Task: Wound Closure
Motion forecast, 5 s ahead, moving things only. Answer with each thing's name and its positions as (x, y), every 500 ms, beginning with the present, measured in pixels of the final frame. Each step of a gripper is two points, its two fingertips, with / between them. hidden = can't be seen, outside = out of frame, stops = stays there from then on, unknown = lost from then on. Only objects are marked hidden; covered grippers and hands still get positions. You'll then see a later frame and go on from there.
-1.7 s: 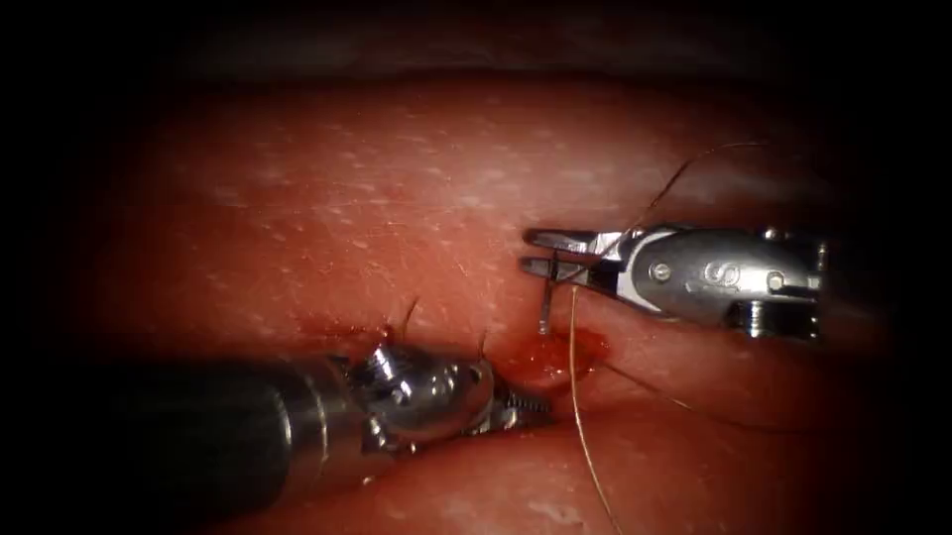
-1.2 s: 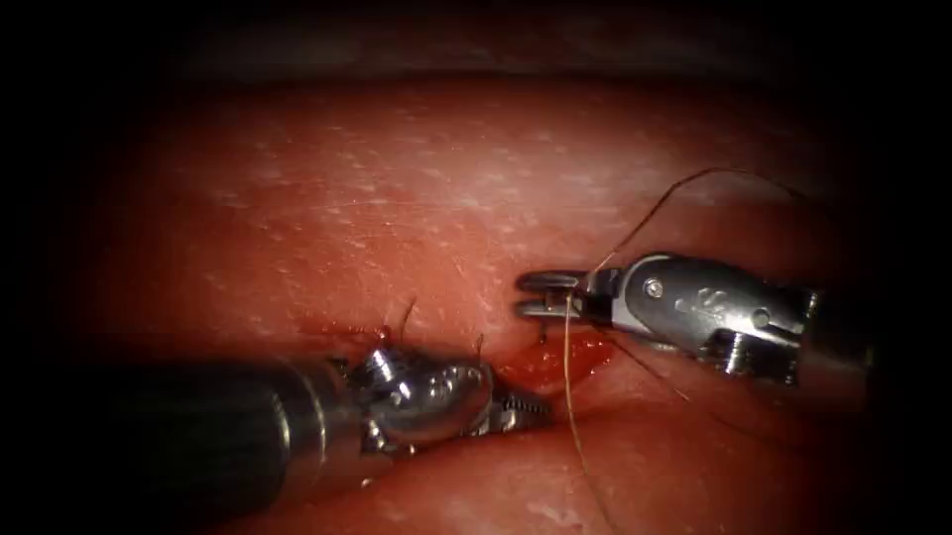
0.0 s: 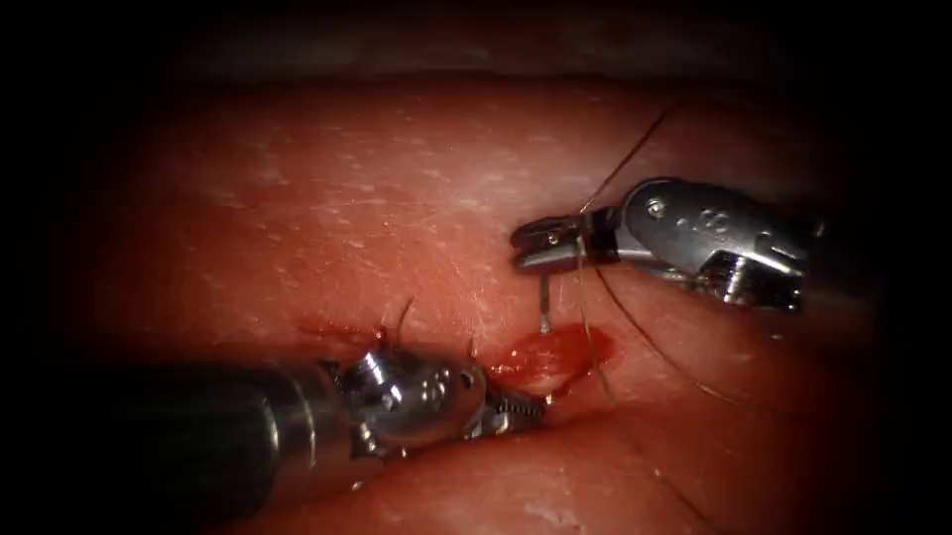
curved suture needle: (546, 297) (563, 293) (580, 288) (577, 336) (574, 333) (564, 319) (555, 311) (535, 337) (560, 336) (569, 318) (556, 274)
thin brown suture thread: (654, 297) (684, 301) (714, 305) (705, 328) (698, 334) (694, 334) (707, 334) (669, 290) (521, 262) (456, 231) (517, 197)
left gripper: (544, 406)/(540, 421) (539, 406)/(538, 424) (534, 406)/(537, 428) (531, 385)/(530, 417) (576, 362)/(559, 419) (582, 402)/(560, 447) (577, 395)/(570, 418) (589, 409)/(585, 432) (615, 412)/(609, 442) (622, 401)/(615, 434) (600, 369)/(593, 401)
right gripper: (512, 238)/(515, 262) (531, 236)/(534, 256) (550, 233)/(553, 251) (546, 293)/(552, 313) (559, 294)/(579, 330) (564, 292)/(591, 330) (564, 299)/(583, 336) (599, 300)/(622, 337) (628, 281)/(654, 332) (659, 253)/(680, 314) (691, 213)/(695, 279)

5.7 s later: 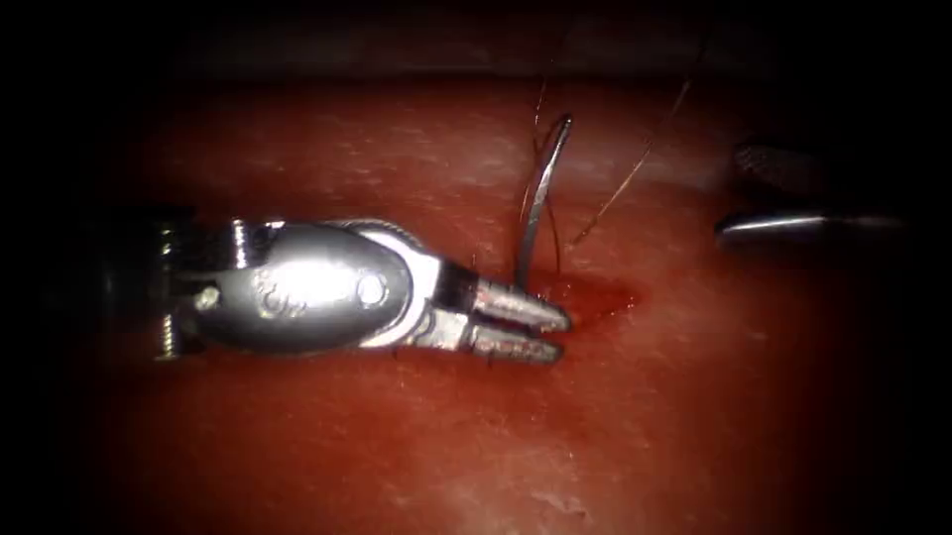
curved suture needle: (537, 213) (547, 205) (564, 233) (570, 244) (576, 256) (589, 263) (607, 284) (616, 302) (631, 282) (629, 279) (618, 287)
thin brown suture thread: (602, 149) (602, 149) (602, 156) (602, 161) (602, 167) (607, 171) (603, 179) (599, 186) (602, 181) (602, 178) (592, 178)
left gripper: (570, 322)/(562, 354) (582, 312)/(577, 345) (588, 342)/(580, 372) (602, 338)/(590, 392) (617, 333)/(599, 412) (619, 317)/(604, 424) (569, 364)/(544, 463) (527, 398)/(519, 432) (547, 314)/(541, 327) (552, 340)/(547, 354) (552, 315)/(546, 327)
right gripper: (736, 156)/(716, 230) (625, 202)/(608, 257) (577, 214)/(577, 250) (573, 217)/(574, 244) (569, 220)/(572, 238) (576, 218)/(582, 230) (597, 222)/(603, 240) (614, 215)/(619, 242) (635, 193)/(638, 218) (635, 187)/(640, 214) (625, 193)/(628, 217)

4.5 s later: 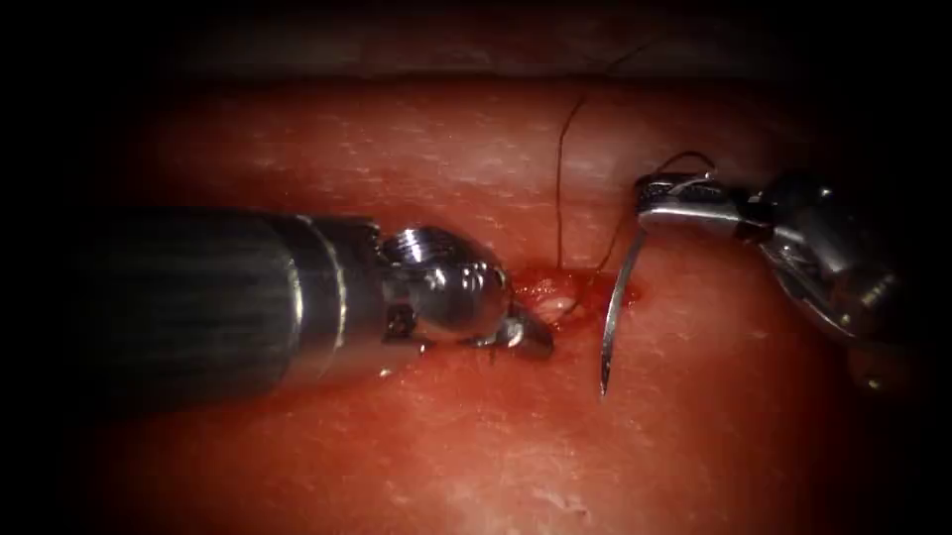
curved suture needle: (629, 279) (618, 287) (614, 280) (611, 260) (596, 251) (572, 266) (553, 281) (562, 278) (569, 274) (570, 260) (572, 248)
thin brown suture thread: (602, 178) (592, 178) (588, 175) (588, 171) (604, 178) (644, 195) (677, 208) (673, 212) (668, 215) (660, 211) (654, 208)
left gripper: (552, 340)/(547, 354) (552, 315)/(546, 327) (548, 308)/(547, 325) (539, 312)/(544, 342) (528, 315)/(535, 359) (525, 322)/(530, 368) (522, 336)/(525, 388) (536, 371)/(540, 425) (550, 399)/(554, 453) (561, 395)/(566, 441) (570, 392)/(576, 431)
right gripper: (635, 187)/(640, 214) (625, 193)/(628, 217) (621, 187)/(624, 210) (621, 165)/(621, 187) (607, 154)/(603, 177) (578, 177)/(575, 203) (555, 205)/(550, 233) (559, 208)/(555, 237) (562, 207)/(560, 234) (560, 186)/(562, 211) (560, 167)/(565, 190)

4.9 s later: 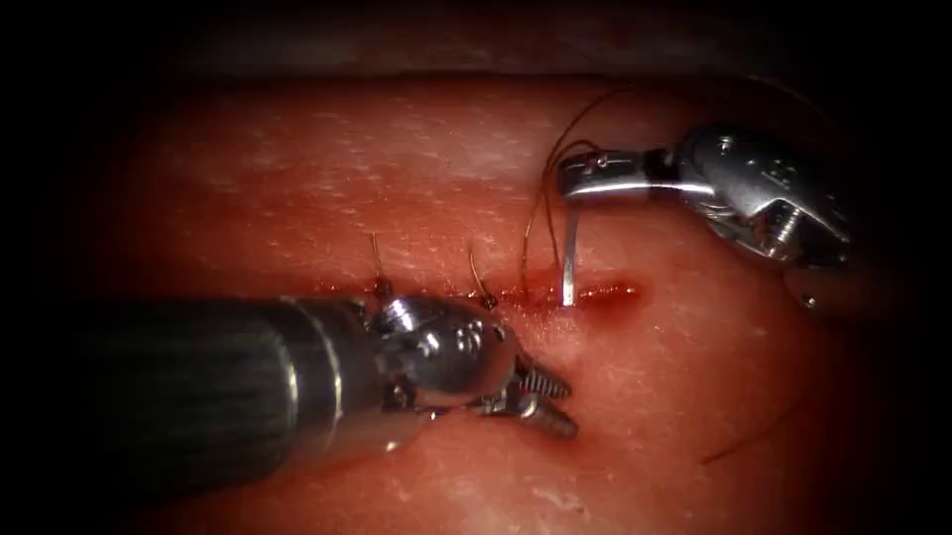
curved suture needle: (571, 250) (575, 243) (573, 258) (570, 278) (570, 290) (570, 302) (572, 294) (575, 281) (618, 302) (628, 299) (571, 247)
thin brown suture thread: (654, 208) (654, 208) (654, 208) (654, 208) (654, 208) (654, 208) (625, 196) (588, 181) (623, 191) (642, 197) (612, 189)
left gripper: (570, 392)/(576, 432) (570, 389)/(576, 427) (564, 392)/(571, 430) (558, 397)/(565, 434) (552, 391)/(558, 428) (546, 385)/(550, 422) (572, 364)/(573, 408) (606, 341)/(602, 392) (650, 348)/(650, 381) (654, 342)/(656, 364) (595, 306)/(591, 339)
right gripper: (559, 169)/(564, 192) (564, 159)/(568, 182) (558, 177)/(562, 198) (549, 201)/(555, 221) (554, 203)/(561, 240) (558, 206)/(567, 258) (569, 216)/(578, 270) (582, 228)/(590, 282) (586, 231)/(593, 285) (590, 238)/(596, 296) (596, 254)/(602, 321)

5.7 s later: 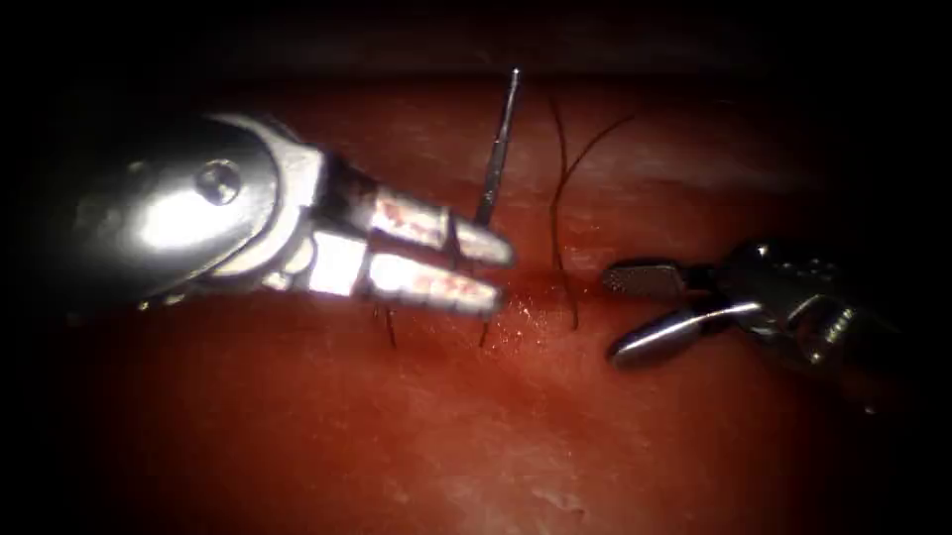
curved suture needle: (492, 175) (469, 172) (428, 173) (361, 184) (294, 194) (253, 197) (248, 197) (250, 202) (242, 212) (226, 234) (196, 221)
thin brown suture thread: (570, 178) (562, 174) (543, 177) (506, 193) (469, 209) (454, 210) (463, 214) (480, 251) (486, 263) (478, 242) (476, 208)
left gripper: (512, 256)/(501, 303) (484, 259)/(472, 308) (434, 265)/(421, 313) (351, 273)/(340, 318) (268, 281)/(259, 323) (217, 284)/(207, 324) (211, 284)/(201, 324) (216, 286)/(207, 328) (209, 292)/(202, 329) (194, 301)/(186, 332) (161, 284)/(153, 315)
right gripper: (604, 276)/(611, 357) (570, 289)/(570, 330) (555, 304)/(554, 335) (570, 322)/(576, 390) (586, 341)/(597, 445) (582, 313)/(589, 424) (583, 337)/(583, 376) (575, 427)/(577, 453) (578, 459)/(586, 501) (606, 379)/(632, 496) (597, 311)/(607, 426)

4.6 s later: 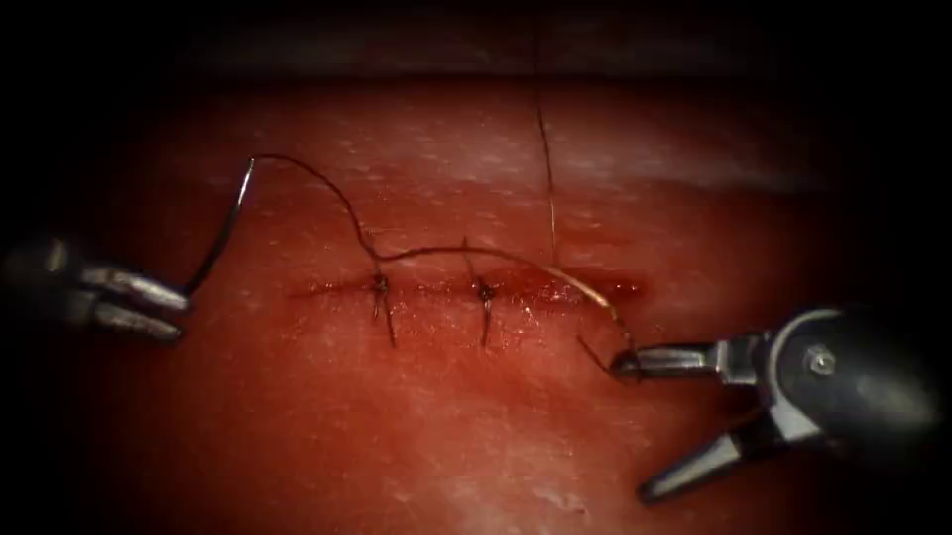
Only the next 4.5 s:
curved suture needle: (223, 238) (189, 217) (198, 227) (200, 232) (201, 238) (205, 245) (208, 249) stops
thin brown suture thread: (476, 238) (476, 201) (483, 215) (477, 253) (472, 256) (544, 149) (548, 149) (549, 152) (546, 158) (543, 163)
left gripper: (190, 303)/(183, 333) (153, 279)/(146, 311) (162, 291)/(155, 322) (162, 297)/(155, 327) (165, 302)/(158, 333) (169, 309)/(162, 340) (175, 313)/(166, 343) stops
right gripper: (611, 363)/(641, 495) (593, 299)/(598, 409) (601, 383)/(604, 407) (579, 440)/(597, 479) (599, 404)/(661, 498) (683, 235)/(683, 328) (624, 167)/(602, 215) (592, 129)/(567, 155) (578, 111)/(562, 130) (564, 94)/(558, 106)

